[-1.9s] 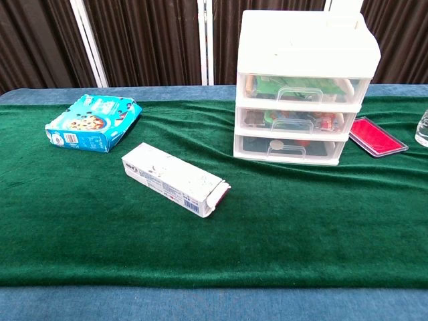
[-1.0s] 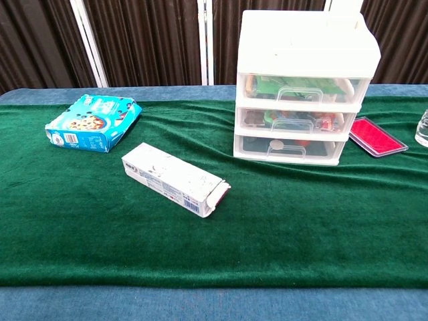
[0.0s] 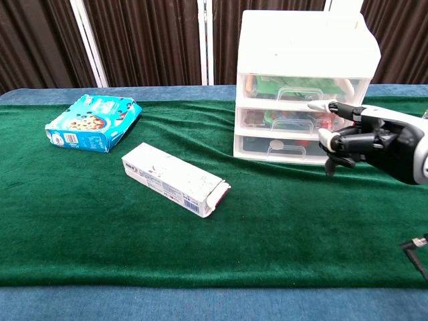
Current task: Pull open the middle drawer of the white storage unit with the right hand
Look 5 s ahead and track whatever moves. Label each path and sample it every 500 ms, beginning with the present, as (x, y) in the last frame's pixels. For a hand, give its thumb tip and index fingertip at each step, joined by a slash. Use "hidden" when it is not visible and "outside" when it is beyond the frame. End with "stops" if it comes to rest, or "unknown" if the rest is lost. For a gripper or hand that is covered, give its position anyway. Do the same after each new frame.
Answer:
clear plastic drawer with green packets: (302, 84) (302, 84) (302, 84) (301, 84) (298, 83) (301, 87) (303, 93) stops
black and white robot hand: (320, 130)/(309, 105) (305, 125)/(296, 103) (295, 117)/(285, 97) (290, 116)/(281, 98) (288, 113)/(275, 98) (294, 114)/(277, 101) (303, 120)/(282, 107) (311, 118)/(286, 102) (327, 111)/(303, 87) (333, 112)/(310, 89) (333, 109)/(310, 89)

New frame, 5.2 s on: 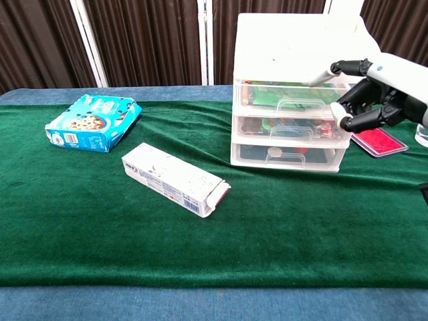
clear plastic drawer with green packets: (303, 95) (304, 95) (303, 95) (303, 97) (304, 100) (306, 104) (307, 108) (307, 108) (309, 111) stops
black and white robot hand: (333, 104)/(310, 84) (334, 104)/(311, 85) (336, 100)/(313, 81) (335, 105)/(314, 91) (336, 103)/(316, 95) (342, 106)/(322, 102) (348, 102)/(329, 103) (348, 103)/(327, 100) (349, 108)/(332, 111) (357, 109)/(341, 115) outside

